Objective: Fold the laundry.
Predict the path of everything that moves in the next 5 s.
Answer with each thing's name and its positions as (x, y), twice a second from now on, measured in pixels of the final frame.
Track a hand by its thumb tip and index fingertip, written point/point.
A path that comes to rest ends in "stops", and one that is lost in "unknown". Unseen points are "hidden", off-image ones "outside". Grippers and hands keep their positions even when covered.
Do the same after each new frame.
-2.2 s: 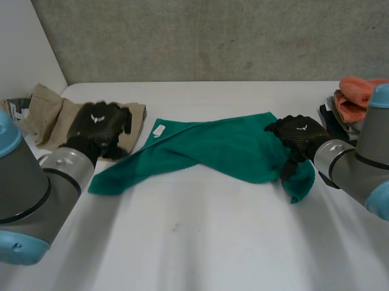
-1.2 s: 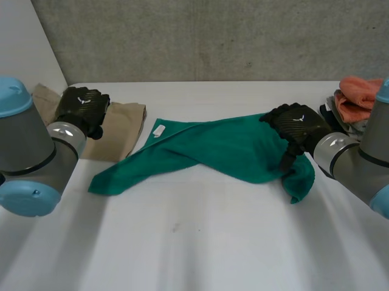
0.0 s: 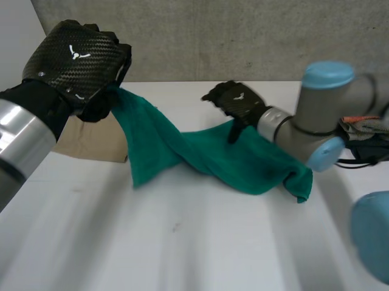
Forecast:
green towel: (205, 149) (192, 155) (184, 152) (173, 172) (172, 162) (170, 142) (173, 142) (210, 152) (218, 172) (218, 167) (219, 162)
left robot hand: (111, 100)/(117, 90) (97, 82)/(100, 73) (99, 72)/(103, 61) (101, 50)/(100, 39) (91, 47)/(92, 36) (114, 18)/(111, 6) (115, 41)/(115, 28) (117, 121)/(123, 109) (111, 144)/(132, 93) (120, 154)/(140, 108) (128, 164)/(147, 123)
right robot hand: (231, 142)/(202, 99) (215, 128)/(205, 119) (236, 133)/(211, 84) (175, 169)/(168, 161) (248, 96)/(241, 87) (180, 172)/(172, 162) (190, 151)/(183, 140) (241, 171)/(229, 158) (277, 154)/(252, 102) (280, 133)/(262, 102) (284, 112)/(273, 101)

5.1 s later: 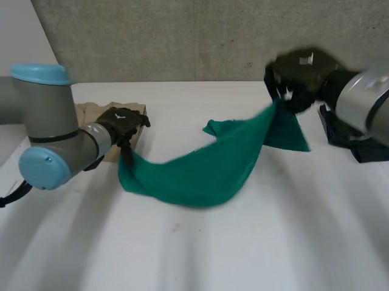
green towel: (219, 161) (242, 136) (204, 47) (205, 101) (206, 144) (205, 146) (202, 145) (200, 165) (208, 133) (184, 36) (210, 157)
left robot hand: (129, 165)/(148, 126) (128, 126)/(134, 112) (82, 25)/(84, 12) (101, 106)/(106, 93) (114, 167)/(123, 154) (106, 152)/(112, 140) (101, 152)/(107, 141) (87, 196)/(100, 183) (91, 94)/(98, 84) (66, 32)/(70, 19) (97, 192)/(110, 179)
right robot hand: (285, 107)/(275, 101) (300, 44)/(294, 32) (326, 18)/(323, 8) (304, 106)/(298, 96) (292, 177)/(283, 160) (305, 185)/(295, 156) (308, 172)/(300, 155) (341, 178)/(331, 170) (349, 109)/(340, 102) (336, 49)/(329, 35) (342, 187)/(327, 176)

